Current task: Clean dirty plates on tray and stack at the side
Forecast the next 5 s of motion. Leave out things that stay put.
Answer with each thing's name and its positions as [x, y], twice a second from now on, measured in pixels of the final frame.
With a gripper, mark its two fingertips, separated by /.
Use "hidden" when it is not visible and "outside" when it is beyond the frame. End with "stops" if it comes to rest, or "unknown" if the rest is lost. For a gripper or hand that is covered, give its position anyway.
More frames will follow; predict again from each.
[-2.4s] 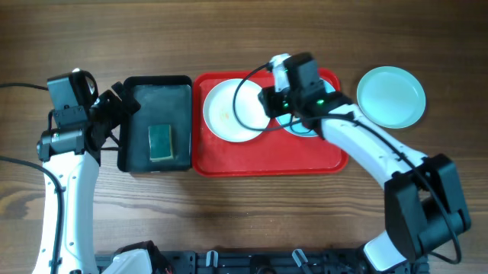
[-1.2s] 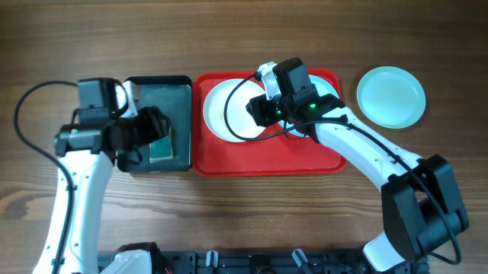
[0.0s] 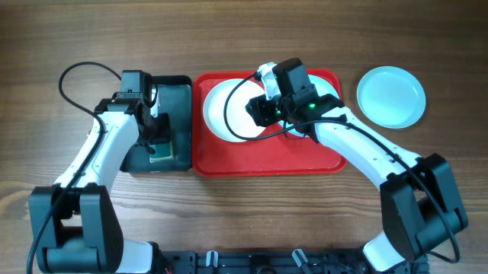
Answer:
green and yellow sponge: [161, 142] [161, 142] [161, 142] [161, 142] [161, 142] [161, 142] [162, 141] [159, 136] [156, 130] [152, 124] [152, 123]
robot's left gripper: [152, 136]/[165, 135] [155, 142]/[168, 141] [151, 140]/[164, 139] [152, 142]/[163, 140] [154, 141]/[163, 140] [156, 141]/[164, 140] [162, 141]/[162, 141] [150, 119]/[150, 119] stops
robot's right gripper: [247, 108]/[262, 102] [247, 108]/[262, 102] [247, 108]/[263, 101] [247, 108]/[263, 101] [247, 108]/[263, 101] [247, 108]/[263, 101] [247, 108]/[263, 101] [248, 108]/[265, 101] [246, 91]/[256, 87] [256, 93]/[265, 90] [262, 100]/[269, 98]

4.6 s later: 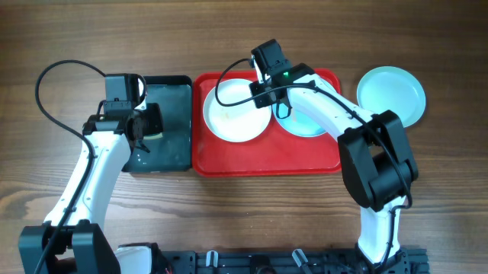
green and yellow sponge: [152, 123] [152, 123] [152, 123] [152, 123] [152, 123] [152, 123] [150, 115] [148, 98] [155, 95] [175, 93] [191, 102]
white plate: [236, 110] [237, 114] [237, 118] [240, 127] [240, 127] [240, 127] [239, 128] [238, 129] [238, 129] [236, 129] [234, 130]
robot's left gripper: [149, 118]/[149, 118] [149, 118]/[149, 118] [149, 118]/[149, 118] [149, 118]/[149, 118] [149, 118]/[149, 118] [149, 118]/[149, 118] [147, 106]/[148, 106] [143, 96]/[143, 96] [152, 86]/[152, 86] [158, 90]/[158, 90] [214, 118]/[214, 118]
robot's right gripper: [259, 94]/[268, 91] [263, 100]/[269, 98] [268, 106]/[268, 106] [267, 117]/[278, 112] [262, 125]/[272, 124] [272, 125]/[277, 125] [273, 127]/[273, 127] [271, 127]/[272, 127] stops

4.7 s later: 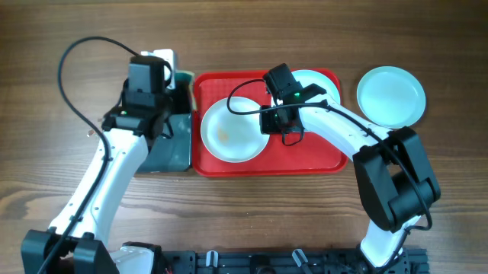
green and yellow sponge: [184, 91] [196, 109] [207, 127] [213, 131] [216, 127] [217, 124] [218, 129] [225, 131] [242, 130] [178, 121] [158, 127]
robot's left gripper: [184, 89]/[184, 89] [220, 123]/[220, 123] [210, 125]/[210, 125] [216, 136]/[216, 136] [233, 133]/[233, 133] [215, 117]/[215, 117] [215, 126]/[215, 126] [231, 130]/[231, 130] [245, 130]/[245, 130] [176, 117]/[176, 117] [158, 124]/[158, 124]

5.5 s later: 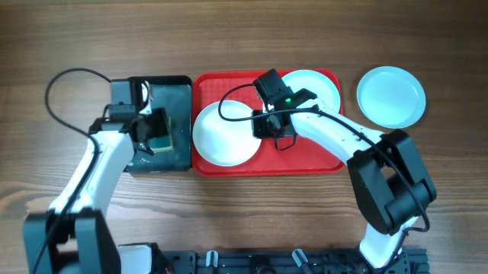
white plate: [227, 133] [227, 133] [233, 123] [210, 100] [188, 82] [172, 74] [165, 66] [158, 58] [159, 65] [158, 91] [205, 84]
robot's left gripper: [147, 125]/[166, 121] [96, 109]/[130, 90] stops
robot's right gripper: [259, 131]/[262, 131] [259, 131]/[262, 131] [265, 118]/[266, 118] [257, 93]/[257, 93] [218, 83]/[218, 83] [207, 52]/[207, 52] [191, 43]/[191, 42] [187, 41]/[187, 41] [193, 48]/[193, 48] [191, 74]/[191, 73] [238, 74]/[238, 74]

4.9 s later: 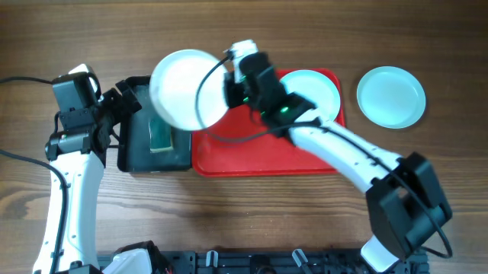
white plate: [190, 90] [263, 62] [380, 86] [391, 96] stops
light blue plate: [306, 100] [306, 100] [306, 100] [306, 100] [306, 100] [306, 100] [306, 100] [306, 100] [299, 102] stops
robot's right gripper: [225, 75]/[225, 75] [297, 64]/[297, 64] [413, 104]/[413, 104] [416, 104]/[428, 119] [332, 100]/[345, 104] [322, 112]/[323, 112] [283, 86]/[284, 86] [278, 96]/[279, 96] [274, 103]/[275, 103] [238, 113]/[246, 113] [316, 87]/[333, 86]

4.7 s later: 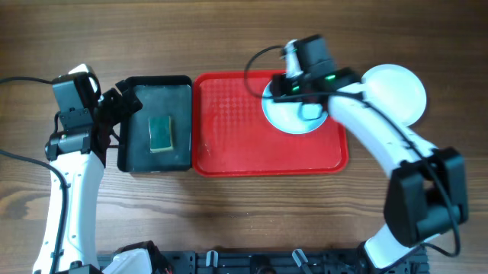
light blue plate: [296, 103] [296, 103] [296, 103] [295, 103] [290, 104] [268, 110] [254, 112] [239, 115] [241, 115] [246, 116] [246, 116]
robot's right gripper: [272, 88]/[292, 87] [321, 92]/[334, 91] [322, 96]/[330, 96] [325, 97]/[328, 96] [327, 98]/[328, 97] [294, 111]/[294, 111] [269, 118]/[279, 122] [267, 112]/[275, 112] [272, 112]/[274, 112] [278, 111]/[283, 111] [280, 111]/[281, 111]

